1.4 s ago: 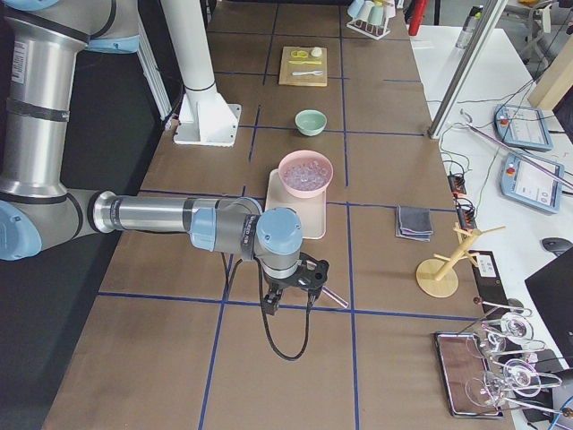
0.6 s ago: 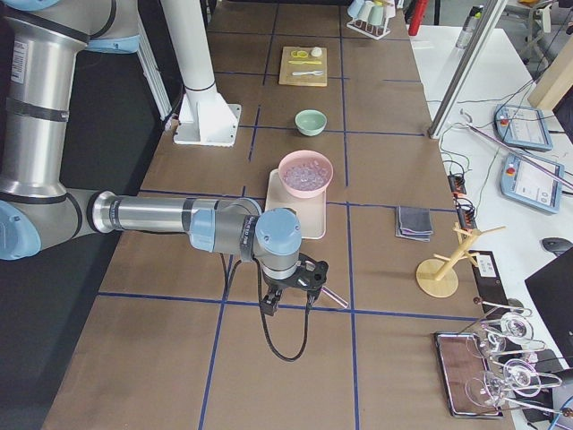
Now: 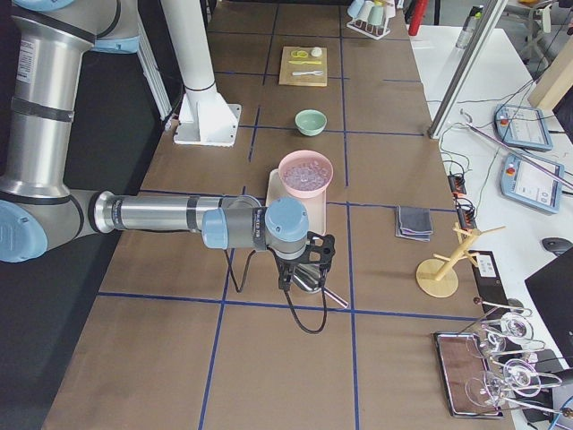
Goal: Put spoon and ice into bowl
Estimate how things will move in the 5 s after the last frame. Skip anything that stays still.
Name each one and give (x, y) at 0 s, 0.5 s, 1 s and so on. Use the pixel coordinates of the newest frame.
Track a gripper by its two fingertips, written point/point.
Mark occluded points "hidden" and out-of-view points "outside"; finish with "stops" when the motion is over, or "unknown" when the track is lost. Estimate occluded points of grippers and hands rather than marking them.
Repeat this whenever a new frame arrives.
robot's left gripper: outside outside (312, 11)/(310, 17) (311, 36)/(312, 43) (304, 59)/(305, 68) (301, 65)/(302, 75) (302, 68)/(302, 77) (303, 69)/(303, 78) (303, 71)/(303, 79) stops
robot's right gripper: (293, 251)/(287, 282) (294, 244)/(289, 274) (294, 243)/(290, 273) (295, 238)/(291, 267) stops

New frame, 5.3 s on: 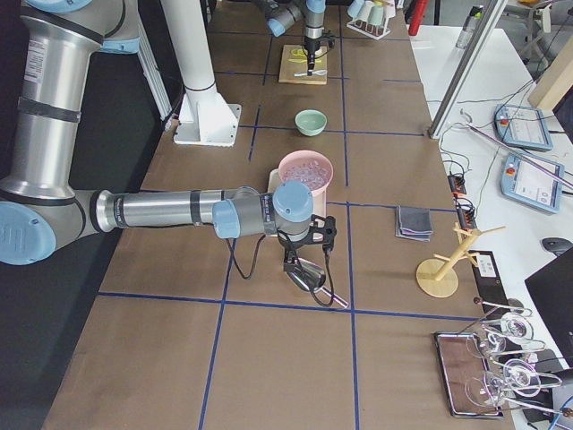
white plastic spoon: (312, 73) (307, 93) (304, 110) (304, 117) (304, 124) hidden hidden hidden hidden hidden hidden
robot's left gripper: (306, 75)/(306, 76) (304, 91)/(304, 92) (298, 113)/(299, 115) (299, 118)/(299, 120) (300, 108)/(303, 115) (298, 93)/(302, 99) (299, 88)/(302, 94) stops
robot's right gripper: (294, 235)/(290, 264) (294, 235)/(290, 264) (294, 235)/(290, 264) (294, 232)/(291, 261) (297, 222)/(293, 250) (311, 181)/(305, 206) (312, 159)/(309, 181) (304, 156)/(303, 175) (305, 158)/(304, 176) (305, 165)/(304, 181) (304, 170)/(303, 183)

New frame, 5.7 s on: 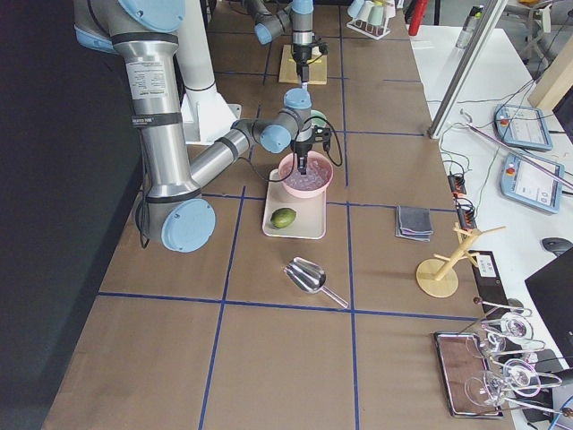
clear ice cube: (303, 174) (306, 142) (308, 127) (309, 120) (309, 123) hidden hidden hidden (309, 128) stops
robot's left gripper: (298, 87)/(302, 92) (297, 79)/(300, 84) (297, 74)/(301, 78) (298, 73)/(301, 78) (299, 72)/(303, 76) (300, 64)/(303, 69) (303, 48)/(302, 54) (307, 25)/(302, 32) (315, 2)/(309, 9) outside/(310, 3) outside
robot's right gripper: (304, 170)/(303, 175) (307, 141)/(307, 145) (310, 120)/(308, 124) (314, 114)/(313, 119) (316, 107)/(311, 121) (321, 120)/(314, 138) (314, 156)/(308, 179) (297, 201)/(294, 227) (282, 252)/(282, 282) (276, 262)/(276, 293) (275, 268)/(275, 299)

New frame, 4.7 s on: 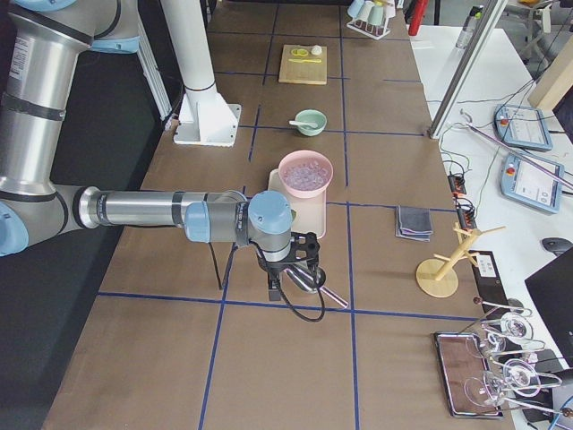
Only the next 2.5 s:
robot's right gripper: (275, 264)/(276, 295) (275, 269)/(274, 300) (274, 271)/(273, 303) stops

